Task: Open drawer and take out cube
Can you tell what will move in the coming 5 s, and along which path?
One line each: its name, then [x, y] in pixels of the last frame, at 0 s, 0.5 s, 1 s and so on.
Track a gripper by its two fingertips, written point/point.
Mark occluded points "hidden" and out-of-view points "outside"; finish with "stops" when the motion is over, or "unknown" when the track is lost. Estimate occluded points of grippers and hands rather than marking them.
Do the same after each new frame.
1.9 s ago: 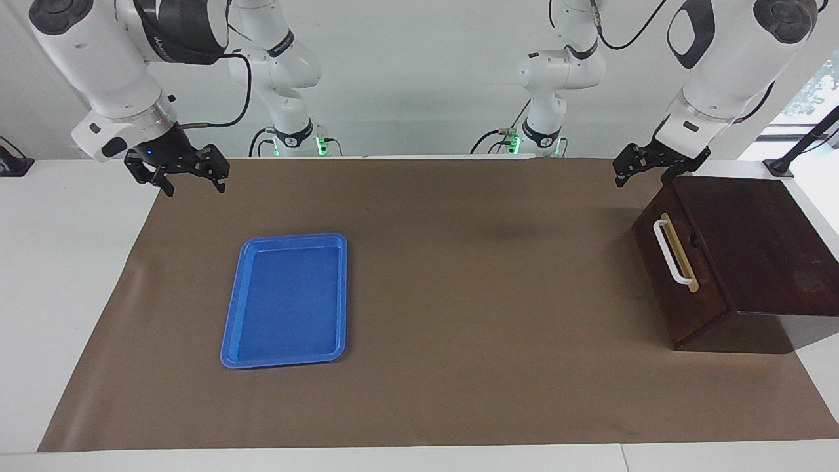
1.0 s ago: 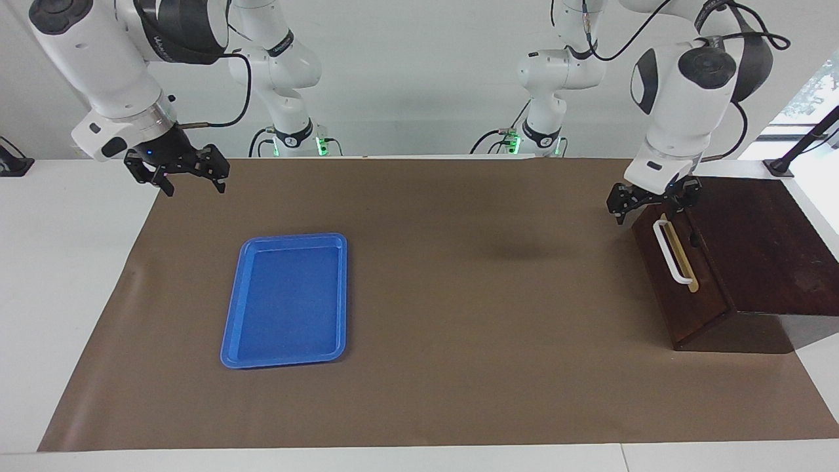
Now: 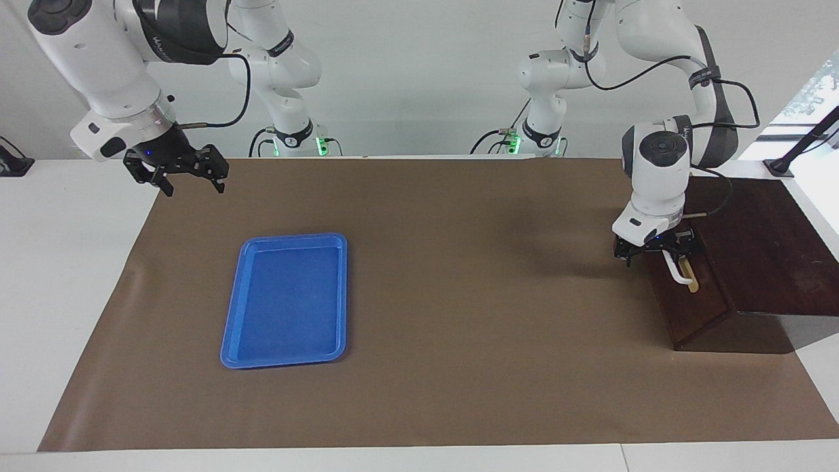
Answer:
yellow cube: hidden [665, 235] [640, 233] [640, 233] [640, 233] [640, 233] [640, 233] [641, 228] [578, 217] [510, 223] [469, 238]
wooden drawer with white handle: [720, 254] [692, 254] [659, 254] stops
robot's left gripper: [631, 263]/[674, 261] [589, 270]/[630, 265] [565, 267]/[604, 263] [579, 249]/[620, 240] [675, 235]/[689, 206] [666, 246]/[655, 214] [654, 249]/[642, 220] [664, 237]/[654, 218] [593, 224]/[583, 204] [501, 231]/[491, 212] [487, 250]/[476, 231]
robot's right gripper: [172, 192]/[220, 189] [172, 192]/[219, 189] [171, 192]/[219, 189] [171, 192]/[218, 189] [171, 192]/[218, 189] [171, 192]/[218, 189] [172, 192]/[219, 189] [175, 192]/[222, 190] [205, 193]/[245, 199] [275, 205]/[298, 224] [344, 215]/[357, 241]

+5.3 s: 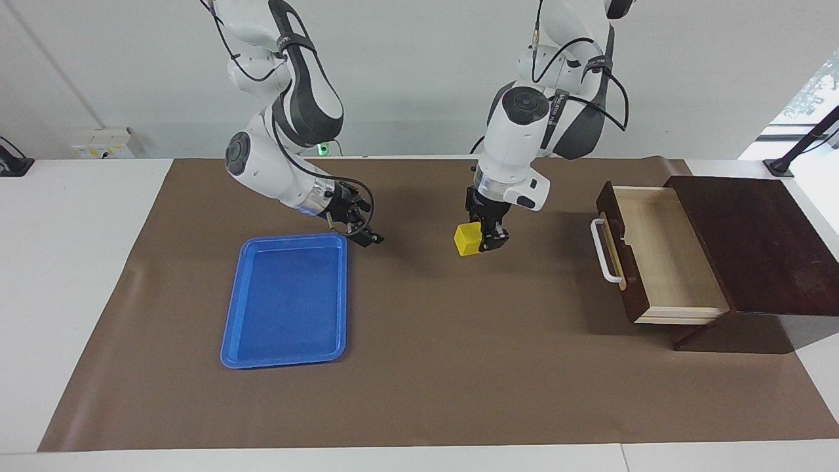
yellow cube: [468, 239] [460, 240] [457, 238] [453, 237] [451, 236] [451, 236] [451, 236] [451, 236] [451, 236] [451, 236] [443, 241]
robot's left gripper: [484, 249]/[474, 231] [476, 251]/[467, 233] [471, 249]/[463, 231] [465, 247]/[457, 229] [464, 247]/[457, 229] [464, 247]/[457, 229] [464, 247]/[457, 230] [465, 248]/[458, 230] [464, 247]/[457, 230] [465, 248]/[457, 229] [528, 268]/[508, 238]
robot's right gripper: [369, 211]/[379, 240] [409, 217]/[417, 247] [427, 222]/[437, 253] [436, 225]/[446, 256] [439, 226]/[447, 259] [440, 225]/[448, 257] [444, 222]/[454, 254] [444, 223]/[453, 254] [447, 233]/[452, 251] stops

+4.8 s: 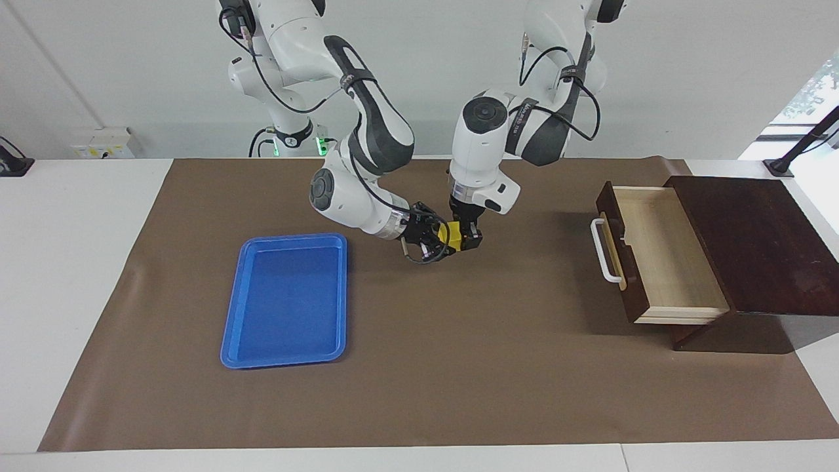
yellow cube: [451, 236] [431, 247] [344, 277] [319, 288] [313, 299] [315, 303] [321, 303] stops
wooden drawer with white handle: [659, 254] [660, 254] [668, 256] [701, 255] [720, 254] stops
robot's left gripper: [484, 255]/[471, 228] [570, 278]/[548, 246] [631, 287]/[612, 254] [689, 280]/[674, 247] [677, 275]/[670, 242] [631, 220]/[647, 192] [620, 204]/[655, 188] [608, 192]/[647, 181] [605, 187]/[643, 179] [602, 184]/[642, 178] [608, 181]/[648, 177]
robot's right gripper: [447, 234]/[452, 252] [427, 244]/[430, 263] [345, 273]/[344, 294] [314, 286]/[313, 306] [314, 294]/[313, 314] [316, 297]/[314, 317] [321, 292]/[319, 319] [315, 291]/[313, 326] [286, 270]/[293, 301] [234, 234]/[269, 245] [187, 177]/[235, 177]

